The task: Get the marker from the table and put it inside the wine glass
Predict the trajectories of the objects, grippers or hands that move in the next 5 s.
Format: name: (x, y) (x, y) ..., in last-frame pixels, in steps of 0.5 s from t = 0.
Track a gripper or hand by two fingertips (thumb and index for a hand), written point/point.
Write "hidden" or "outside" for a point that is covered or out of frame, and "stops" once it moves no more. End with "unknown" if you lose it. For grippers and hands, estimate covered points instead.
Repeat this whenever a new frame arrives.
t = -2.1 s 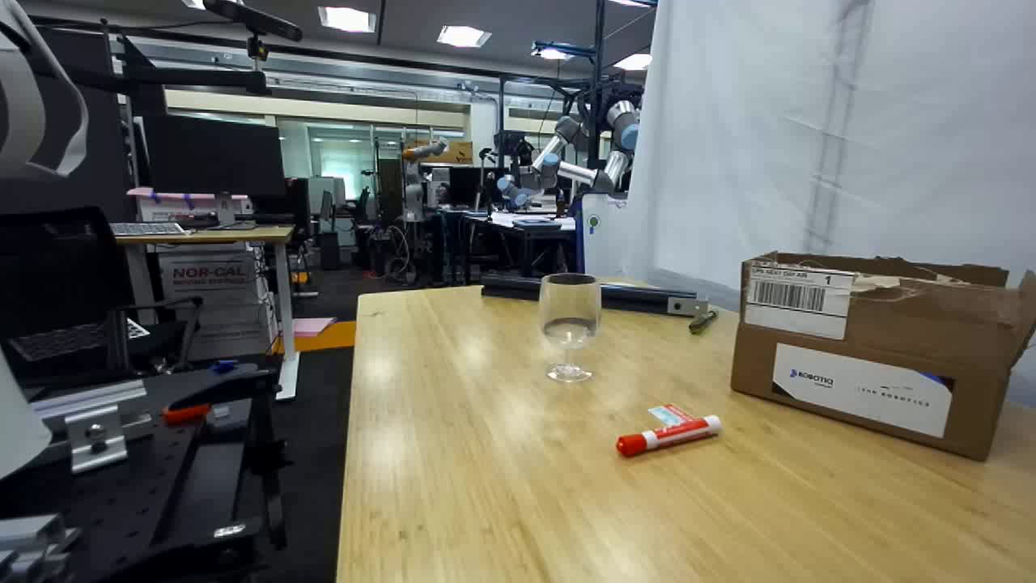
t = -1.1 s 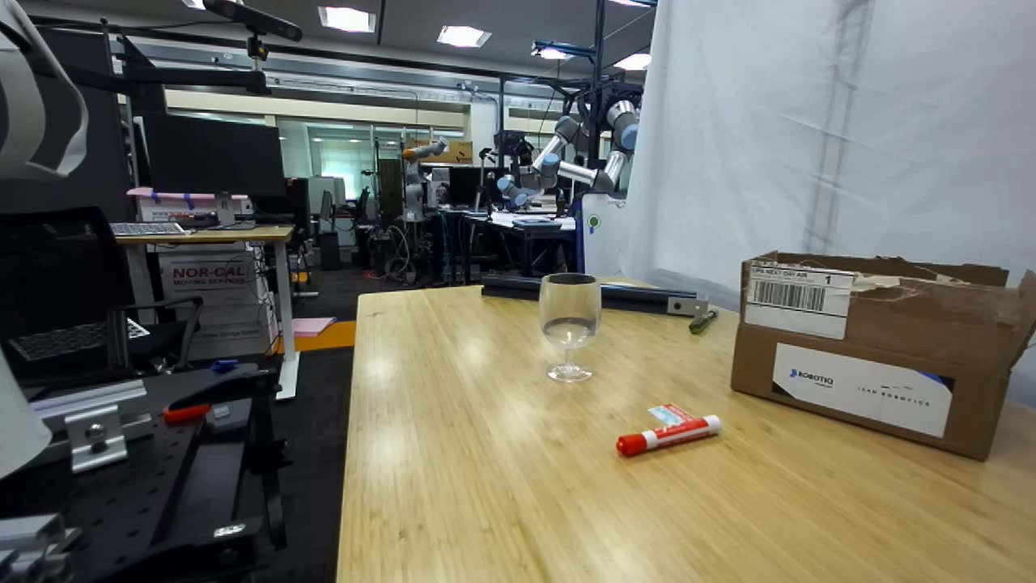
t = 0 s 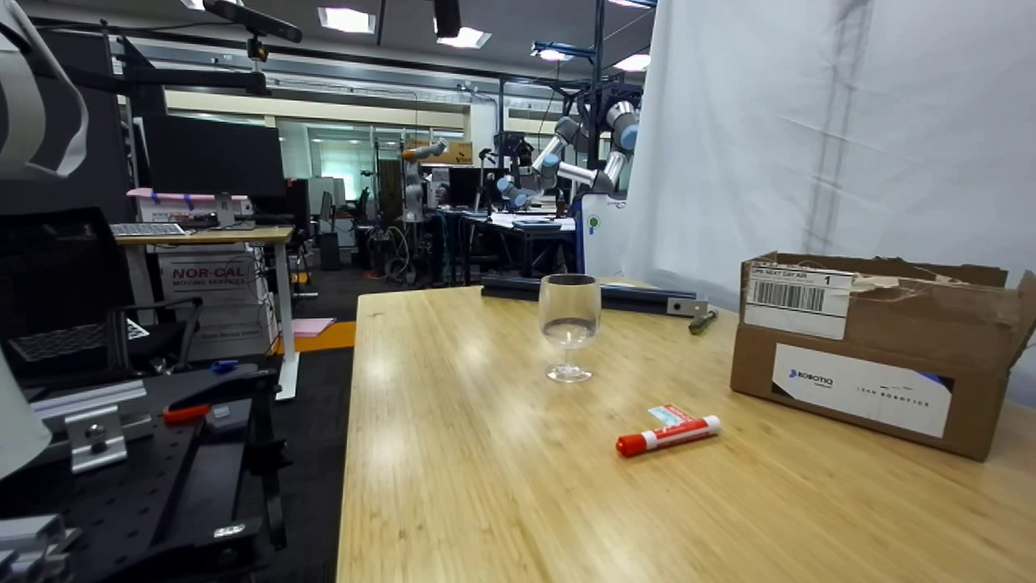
gripper: outside/(453, 32) (541, 57)/(501, 102) (588, 124)/(538, 153) (658, 167)/(595, 189) (674, 181)/(608, 201) (674, 181)/(608, 201) (673, 182)/(608, 201) (688, 207)/(620, 221) (735, 288)/(664, 285) (745, 358)/(675, 337) (737, 400)/(668, 366)

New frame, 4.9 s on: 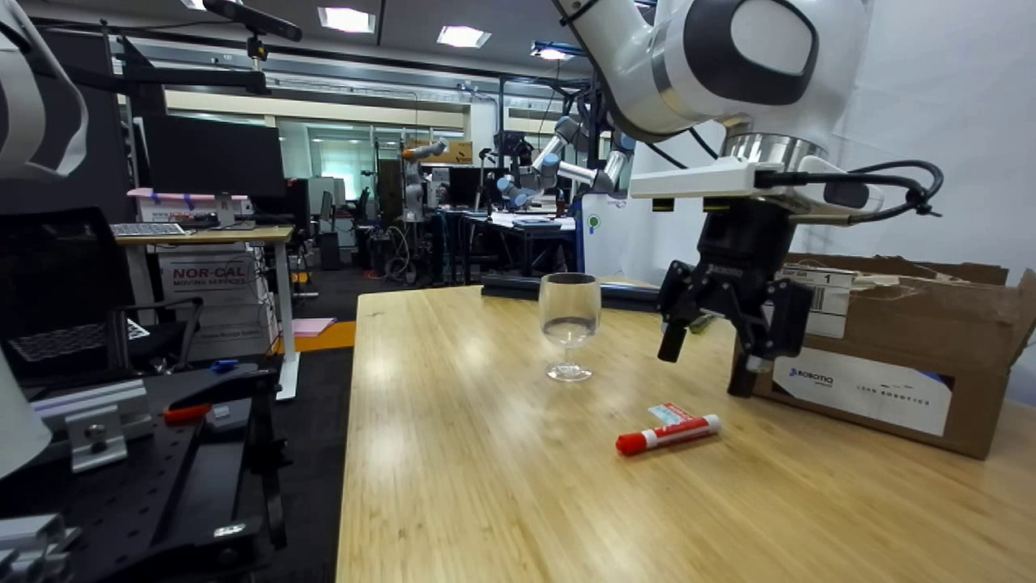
red and white marker: (669, 436) (669, 436) (669, 436) (669, 436) (669, 436) (668, 435) (667, 433) (662, 417) (647, 348) (628, 285) (606, 239)
human hand: outside (4, 254)/(0, 259) (10, 254)/(3, 259) (15, 252)/(6, 257) (26, 245)/(14, 248) (23, 246)/(11, 250) (21, 249)/(9, 252) stops
gripper: (737, 395)/(669, 363) (727, 405)/(661, 370) (708, 427)/(646, 389) (710, 435)/(649, 396) (727, 444)/(663, 406) (725, 450)/(672, 417) (702, 434)/(683, 422) (703, 430)/(689, 422) (694, 362)/(680, 357) (673, 282)/(660, 282) (652, 237)/(641, 239)

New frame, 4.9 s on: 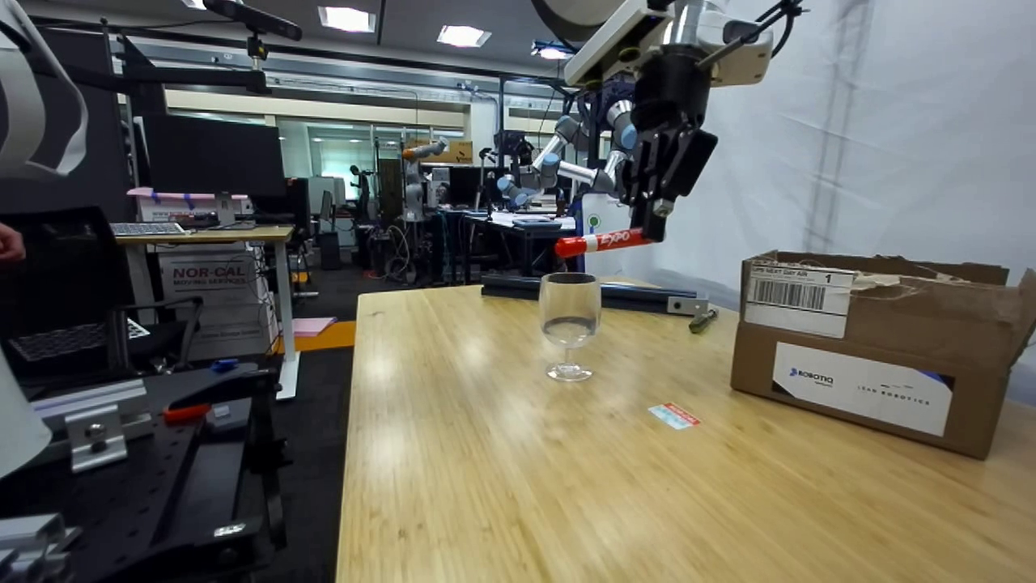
red and white marker: (607, 241) (598, 226) (580, 220) (584, 228) (587, 239) (590, 250) (598, 250) (606, 250) (587, 281) (572, 304) (574, 304)
human hand: (23, 256)/(11, 261) (27, 256)/(14, 259) (41, 262)/(28, 266) (45, 261)/(31, 265) (47, 261)/(32, 265) (47, 261)/(32, 266) (48, 260)/(33, 265) (53, 258)/(39, 262) (52, 257)/(38, 261) (47, 257)/(33, 262) (44, 261)/(30, 264)
gripper: (653, 242)/(641, 244) (645, 221)/(637, 224) (618, 210)/(615, 213) (618, 209)/(617, 213) (618, 224)/(618, 227) (617, 236)/(617, 239) (626, 232)/(625, 235) (633, 227)/(633, 230) (618, 244)/(619, 247) (613, 231)/(615, 242) (615, 229)/(607, 241)

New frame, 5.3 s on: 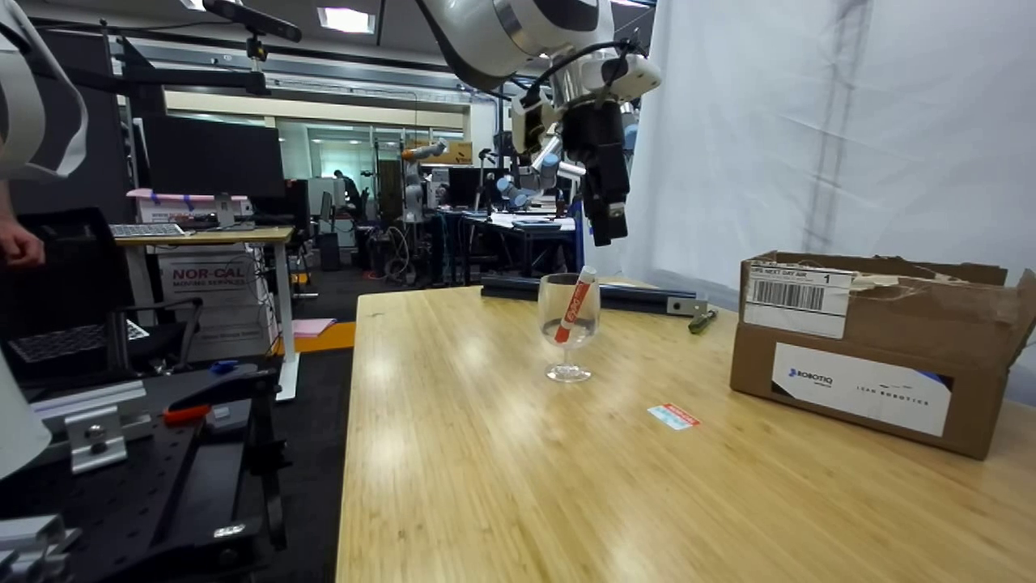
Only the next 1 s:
gripper: (620, 237)/(604, 244) (630, 252)/(603, 252) (654, 272)/(616, 266)

